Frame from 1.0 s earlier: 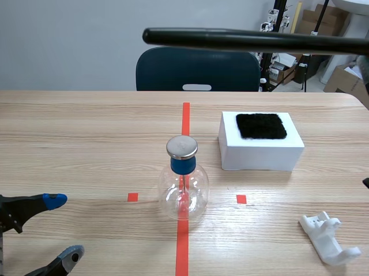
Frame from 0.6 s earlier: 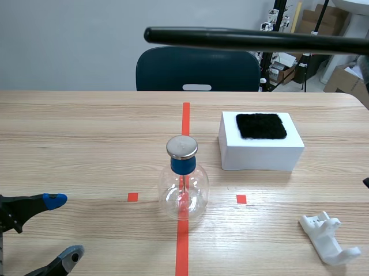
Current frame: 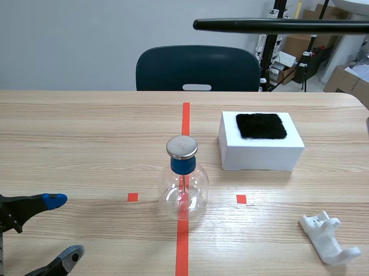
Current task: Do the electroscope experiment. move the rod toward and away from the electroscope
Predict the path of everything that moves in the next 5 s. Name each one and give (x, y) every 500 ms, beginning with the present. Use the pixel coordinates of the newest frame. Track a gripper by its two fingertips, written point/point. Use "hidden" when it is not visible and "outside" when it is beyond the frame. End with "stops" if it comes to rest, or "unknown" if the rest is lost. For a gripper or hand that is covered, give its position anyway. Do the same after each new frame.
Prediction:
black rubber rod: (285, 26) (283, 62) (281, 101) (280, 101) (283, 64) (285, 98) (288, 112) (288, 113) (288, 113) (289, 114) (292, 121)
right gripper: outside (348, 36)/(344, 50) (308, 86)/(308, 97) (306, 86)/(305, 97) (344, 49)/(341, 62) outside outside outside outside outside outside

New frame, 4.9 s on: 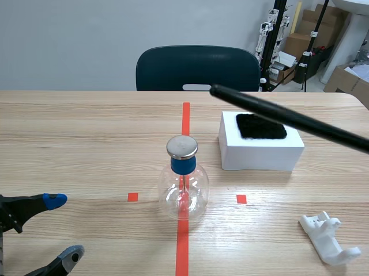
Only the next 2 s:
black rubber rod: (292, 118) (292, 130) (291, 132) (291, 129) (291, 126)

